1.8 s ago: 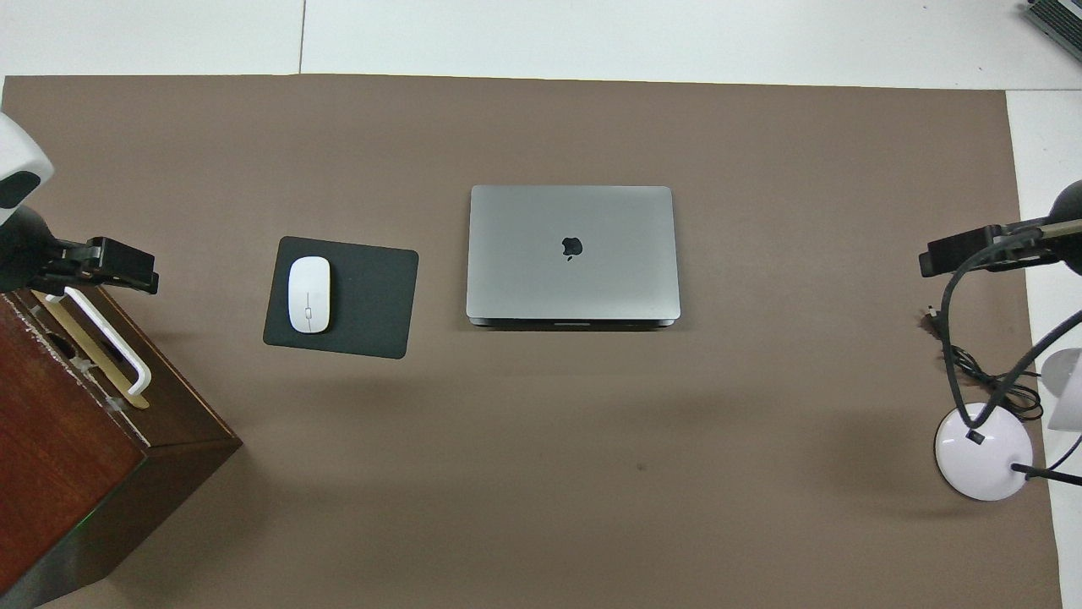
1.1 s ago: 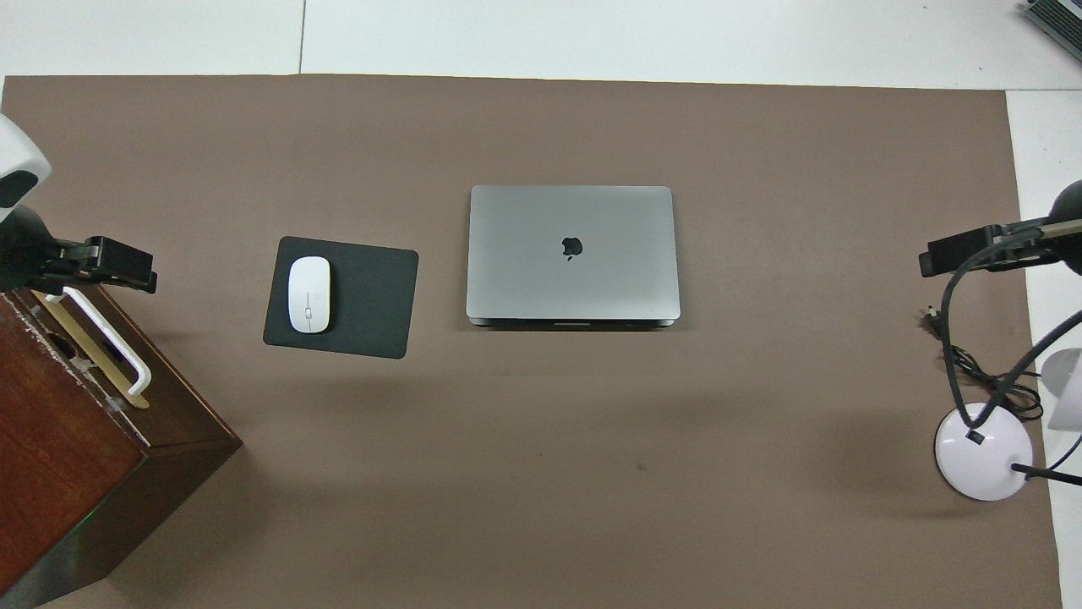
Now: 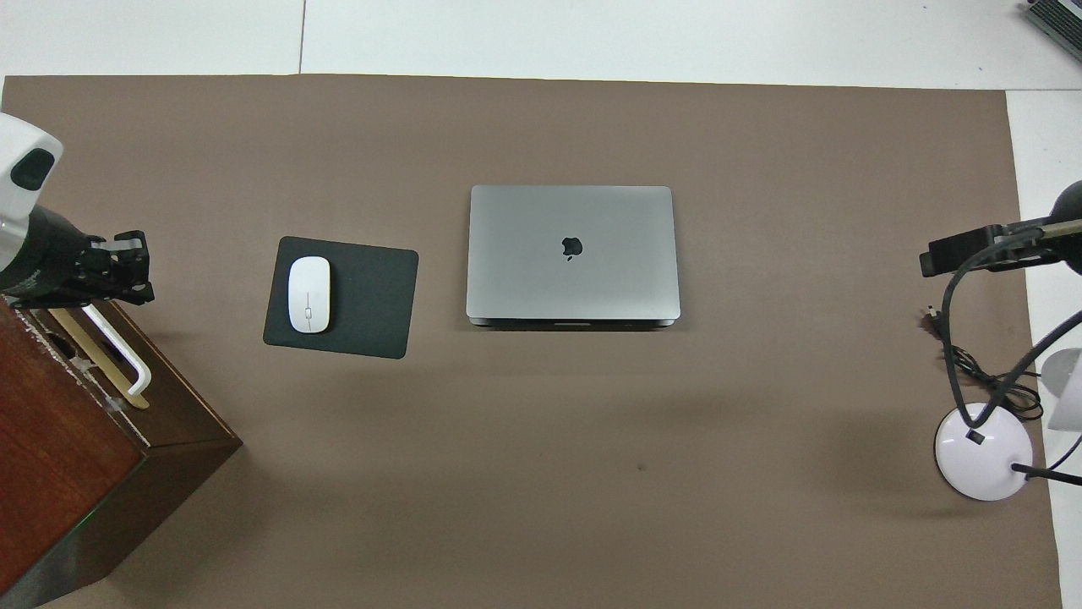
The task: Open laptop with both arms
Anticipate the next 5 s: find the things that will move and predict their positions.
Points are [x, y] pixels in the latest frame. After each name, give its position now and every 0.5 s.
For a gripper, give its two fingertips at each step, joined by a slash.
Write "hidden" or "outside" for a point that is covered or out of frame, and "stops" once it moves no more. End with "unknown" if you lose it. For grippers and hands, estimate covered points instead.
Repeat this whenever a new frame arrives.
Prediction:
robot's left gripper: [148, 290]/[136, 294] [185, 293]/[184, 294] [229, 292]/[229, 292] [277, 278]/[277, 278] [337, 281]/[337, 281] [375, 277]/[375, 277] [405, 284]/[405, 284] [433, 295]/[433, 296] [449, 311]/[449, 311] [464, 317]/[464, 317] [470, 314]/[471, 315]
robot's right gripper: [1022, 255]/[929, 264] [1024, 253]/[931, 262] [1024, 253]/[932, 262] [985, 253]/[893, 268] [908, 262]/[821, 305] [861, 244]/[792, 312] [789, 244]/[741, 326] [724, 261]/[694, 343] [683, 269]/[660, 347] [662, 282]/[641, 357] [639, 280]/[614, 350]

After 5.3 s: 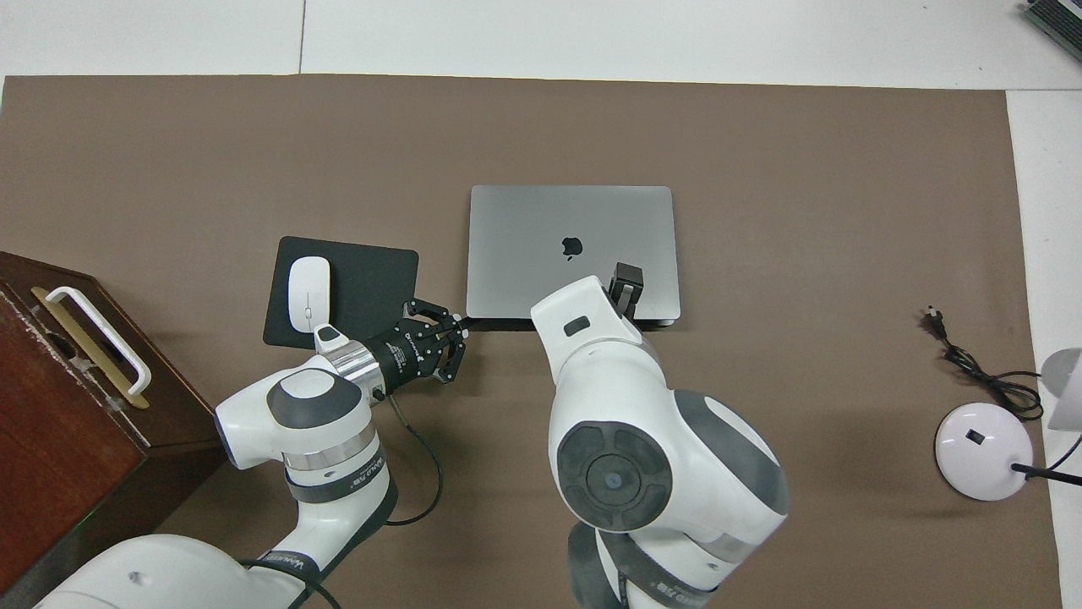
robot's left gripper: [474, 313]/[474, 313] [477, 309]/[477, 310] [482, 307]/[482, 307] [483, 303]/[483, 304] [475, 295]/[476, 295] stops
robot's right gripper: [619, 283]/[598, 350] [608, 280]/[589, 343] [602, 285]/[585, 343] [590, 293]/[575, 347] [584, 293]/[570, 345] [593, 282]/[578, 334] [598, 274]/[583, 327] [600, 266]/[585, 319] [591, 258]/[575, 311] [585, 247]/[569, 301] [583, 227]/[567, 281]

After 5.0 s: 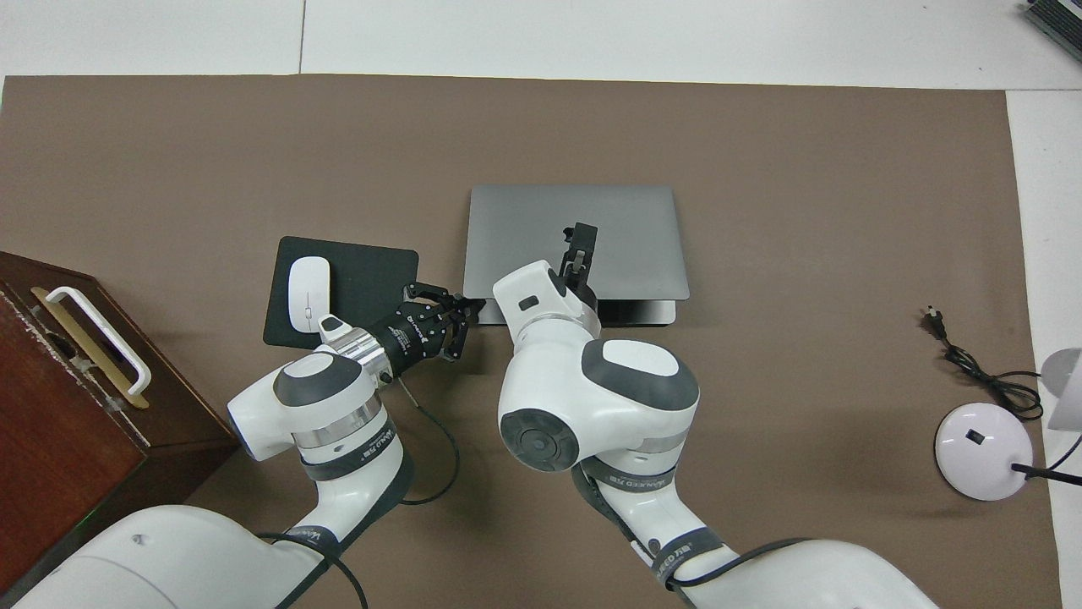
silver laptop: [575, 255] [575, 255] [576, 255] [576, 255] [576, 255] [576, 254] [576, 254] [576, 252] [576, 241] [576, 238] [576, 231]
robot's right gripper: [582, 229]/[567, 284] [587, 207]/[570, 262] [588, 194]/[571, 250] [588, 184]/[571, 242] [588, 173]/[572, 232] [588, 161]/[573, 221] [603, 133]/[589, 197] [605, 126]/[591, 190] [626, 93]/[612, 161] [628, 86]/[615, 155] [627, 74]/[614, 144]

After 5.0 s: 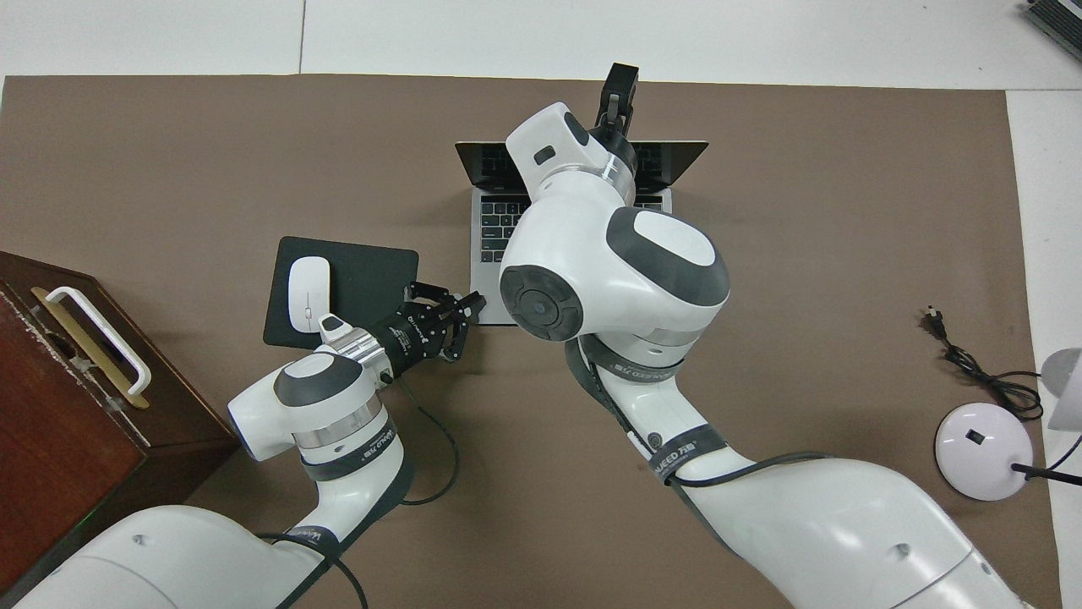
robot's left gripper: [475, 291]/[475, 292] [475, 291]/[475, 292] [475, 291]/[475, 292] [475, 291]/[475, 291] [476, 282]/[476, 282] [472, 258]/[472, 258] [462, 243]/[462, 244] [417, 221]/[417, 222] [340, 180]/[339, 180] [286, 150]/[285, 151] [236, 144]/[236, 145]
robot's right gripper: [627, 75]/[614, 145] [625, 67]/[612, 137] [645, 76]/[620, 145] [684, 110]/[640, 176] [708, 138]/[652, 201] [798, 142]/[722, 200] [831, 164]/[744, 212] [873, 179]/[777, 211] [940, 184]/[841, 204] [975, 204]/[877, 212] [987, 226]/[892, 229]

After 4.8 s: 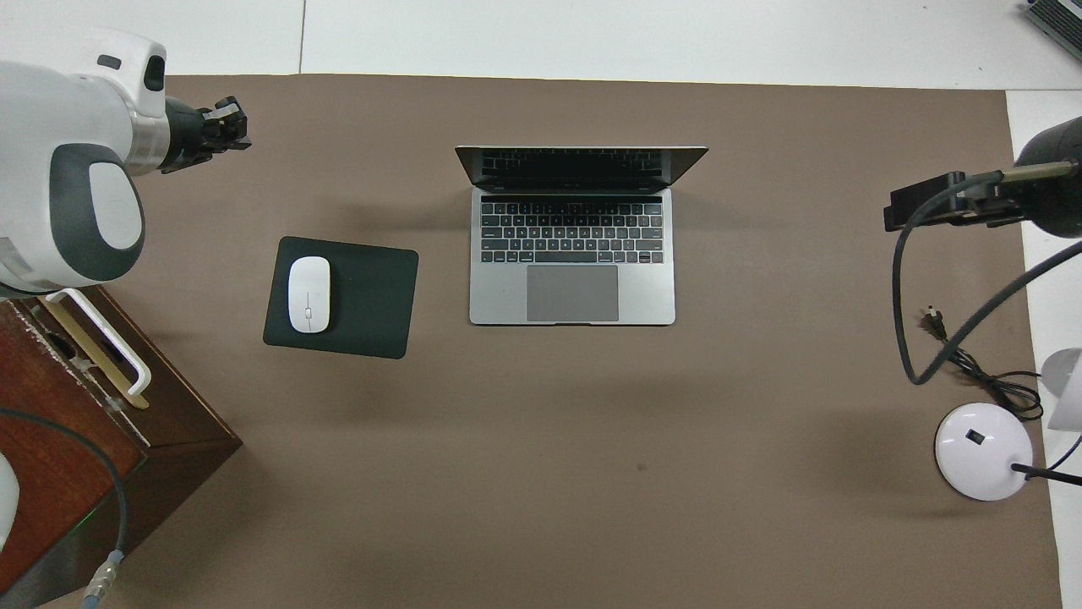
robot's left gripper: [242, 137]/[242, 137] [213, 171]/[213, 171] [181, 229]/[181, 229] [130, 291]/[130, 291] [127, 297]/[85, 318] [130, 291]/[46, 315] [134, 309]/[50, 330] [131, 295]/[48, 317] [143, 292]/[60, 312] [138, 290]/[56, 310] [120, 283]/[32, 296]
robot's right gripper: [989, 215]/[892, 219] [978, 242]/[887, 244] [996, 257]/[908, 254] [1007, 238]/[916, 235] [1005, 247]/[914, 245] [1020, 279]/[927, 280] [1021, 285]/[928, 287] stops

